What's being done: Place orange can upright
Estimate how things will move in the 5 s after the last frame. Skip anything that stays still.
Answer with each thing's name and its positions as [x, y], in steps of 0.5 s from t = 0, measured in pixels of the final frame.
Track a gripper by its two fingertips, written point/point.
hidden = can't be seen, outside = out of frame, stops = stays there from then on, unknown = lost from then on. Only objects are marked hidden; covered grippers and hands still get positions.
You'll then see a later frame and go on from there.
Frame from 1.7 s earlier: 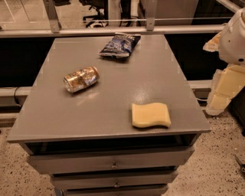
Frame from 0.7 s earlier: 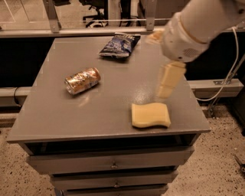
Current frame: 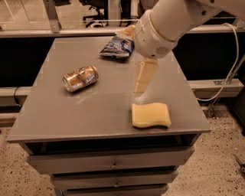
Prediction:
orange can: [80, 79] [81, 79] [81, 79] [81, 79] [83, 81] [81, 80] [81, 80] [82, 81] [80, 79] [80, 72] [87, 56]
robot gripper: [137, 95]/[116, 34] [123, 91]/[99, 35] [108, 86]/[83, 37] [99, 85]/[72, 41] [100, 88]/[70, 50] [102, 90]/[73, 56] [103, 90]/[73, 58] [101, 89]/[73, 60] [96, 86]/[76, 64] [95, 78]/[82, 61] [101, 64]/[90, 46]

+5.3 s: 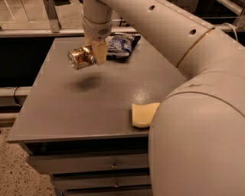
orange can: [86, 56] [90, 52] [98, 40] [100, 40] [114, 33] [128, 25] [128, 21] [128, 36] [127, 56] [133, 55] [132, 57]
robot gripper: [100, 64]/[89, 46] [105, 56]/[90, 42] [114, 37]/[91, 28] [115, 37]/[93, 28] [129, 32]/[106, 24] [142, 26]/[118, 18] [141, 23]/[118, 15] [140, 36]/[118, 25] [135, 55]/[117, 44] [137, 52]/[123, 44] [131, 51]/[122, 46]

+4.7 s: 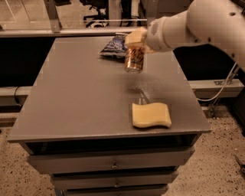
orange can: [135, 55] [130, 59] [127, 59] [127, 59] [131, 57] [138, 55] [145, 57] [151, 61] [153, 64] [155, 67] [156, 69]
robot gripper: [138, 52]/[126, 44] [127, 51]/[120, 48] [122, 50]/[115, 47] [122, 48]/[115, 48] [126, 45]/[120, 50] [131, 42]/[127, 52] [139, 44]/[136, 57] [147, 47]/[142, 62] [150, 50]/[145, 64] [152, 54]/[148, 66] [159, 51]/[153, 71]

